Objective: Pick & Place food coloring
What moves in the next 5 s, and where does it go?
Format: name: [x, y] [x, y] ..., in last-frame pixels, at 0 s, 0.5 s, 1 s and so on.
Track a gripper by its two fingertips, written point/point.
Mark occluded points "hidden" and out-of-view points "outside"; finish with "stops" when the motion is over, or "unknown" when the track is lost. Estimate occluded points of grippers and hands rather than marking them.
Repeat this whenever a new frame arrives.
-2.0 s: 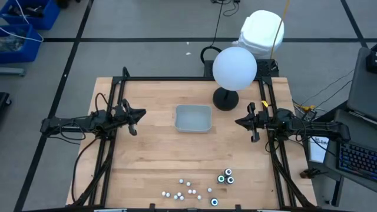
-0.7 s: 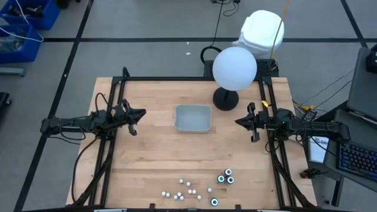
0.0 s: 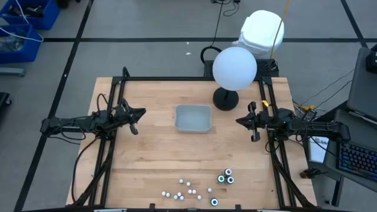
robot's right gripper: [235, 122]/[235, 122] [236, 120]/[236, 120] [237, 121]/[237, 121] [240, 148]/[240, 148] [242, 177]/[242, 177] [246, 187]/[246, 187] [239, 182]/[239, 175] [234, 187]/[234, 176] [232, 185]/[232, 175] [231, 184]/[231, 175] [229, 183]/[230, 174]

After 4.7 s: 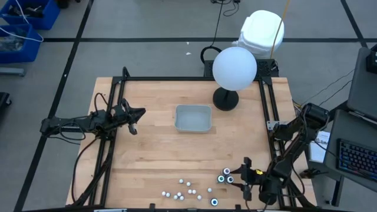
robot's right gripper: [230, 183]/[230, 174] [229, 183]/[230, 174] [228, 181]/[229, 171] [229, 180]/[229, 174] [230, 181]/[230, 177] [234, 185]/[233, 181] [237, 187]/[236, 182] [240, 183]/[240, 181] [245, 177]/[244, 174] [246, 180]/[243, 170] [243, 178]/[240, 170]

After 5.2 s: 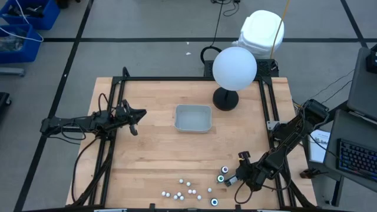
black food coloring bottle: [234, 180] [233, 180] [232, 180] [239, 176] [238, 155] [220, 141] [201, 134] [194, 123] [191, 116] [187, 110] [184, 113]
robot's right gripper: [242, 179]/[239, 170] [239, 180]/[236, 171] [239, 179]/[237, 175] [248, 176]/[246, 172] [249, 149]/[248, 145] [228, 132]/[226, 129] [202, 123]/[199, 123] [199, 110]/[196, 110] [189, 105]/[186, 105] [186, 104]/[184, 105] [184, 105]/[182, 106]

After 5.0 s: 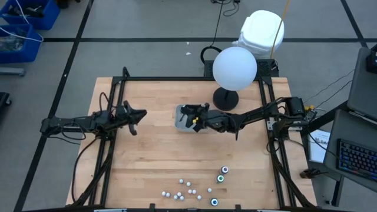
black food coloring bottle: [185, 112] [177, 118] [177, 118] [177, 118] [178, 117] [180, 117] stops
robot's left gripper: [147, 111]/[147, 112] [159, 110]/[160, 117] [180, 114]/[182, 124] [180, 116]/[181, 121] [181, 117]/[182, 121] [182, 115]/[182, 119] [184, 117]/[184, 121] stops
robot's right gripper: [185, 105]/[182, 106] [180, 108]/[178, 110] [179, 108]/[178, 110] [180, 107]/[178, 109] [185, 100]/[183, 101] [196, 94]/[199, 90] [195, 109]/[194, 103] [187, 122]/[185, 111] [182, 119]/[181, 107] [181, 119]/[180, 111] [181, 117]/[180, 113]

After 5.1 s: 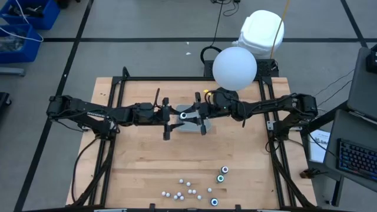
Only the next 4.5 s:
black food coloring bottle: [183, 117] [185, 108] [182, 105] [180, 107] [180, 110] stops
robot's left gripper: [185, 114]/[185, 124] [169, 120]/[169, 135] [162, 128]/[162, 131] stops
robot's right gripper: [181, 117]/[180, 112] [183, 108]/[183, 103] [179, 103]/[181, 100] [177, 106]/[179, 102] [176, 109]/[178, 106] stops

